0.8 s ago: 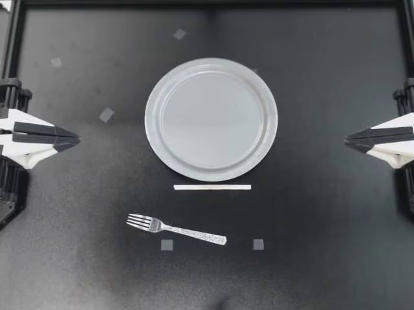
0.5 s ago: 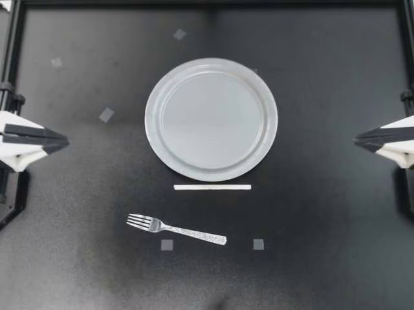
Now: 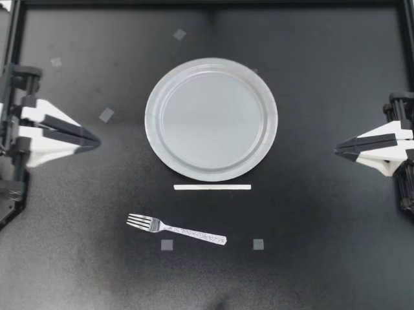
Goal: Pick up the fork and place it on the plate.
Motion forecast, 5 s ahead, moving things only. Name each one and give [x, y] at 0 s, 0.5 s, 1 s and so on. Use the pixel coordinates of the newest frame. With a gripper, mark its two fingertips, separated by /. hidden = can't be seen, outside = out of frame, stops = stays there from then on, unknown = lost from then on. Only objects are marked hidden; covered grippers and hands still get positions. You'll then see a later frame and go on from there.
silver fork: [175, 229] [175, 229] [175, 229] [175, 229] [175, 229] [175, 227] [184, 225] [229, 220] [217, 176] [237, 177] [239, 180]
robot's left gripper: [97, 139]/[96, 148] [152, 174]/[145, 214] [179, 210]/[172, 242] [176, 212]/[170, 243] [178, 215]/[173, 241] [174, 226]/[173, 229] [179, 225]/[178, 228] [220, 218]/[220, 221] [209, 180]/[207, 181] [230, 180]/[229, 180] [233, 182]/[233, 182]
robot's right gripper: [343, 150]/[343, 146] [343, 157]/[341, 134] [343, 158]/[342, 136] [343, 158]/[341, 136] [343, 159]/[341, 137] [343, 159]/[341, 137] [344, 159]/[342, 136] [331, 167]/[335, 110] [295, 128]/[312, 115] [266, 117]/[280, 110] [266, 122]/[272, 119]

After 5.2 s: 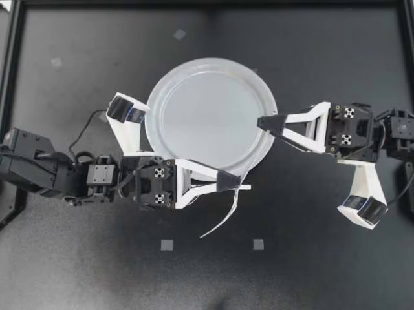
silver fork: [240, 181] [235, 179] [235, 181] [250, 165] [264, 148] [277, 134] [285, 132] [279, 141] [278, 136] [288, 142] [290, 143]
robot's left gripper: [233, 182]/[233, 182] [230, 173]/[228, 182] [218, 159]/[212, 179] [181, 154]/[179, 199] [182, 157]/[181, 203] [185, 165]/[183, 212] [186, 168]/[185, 214] [187, 168]/[185, 215] [188, 170]/[187, 216] [188, 170]/[187, 216] [190, 160]/[184, 215]
robot's right gripper: [265, 123]/[267, 122] [264, 125]/[266, 124] [264, 127]/[266, 124] [318, 129]/[319, 119] [305, 141]/[305, 133] [323, 149]/[324, 141] [326, 148]/[329, 141] [321, 155]/[323, 147] [320, 153]/[323, 140] [318, 157]/[323, 138] [286, 134]/[286, 109]

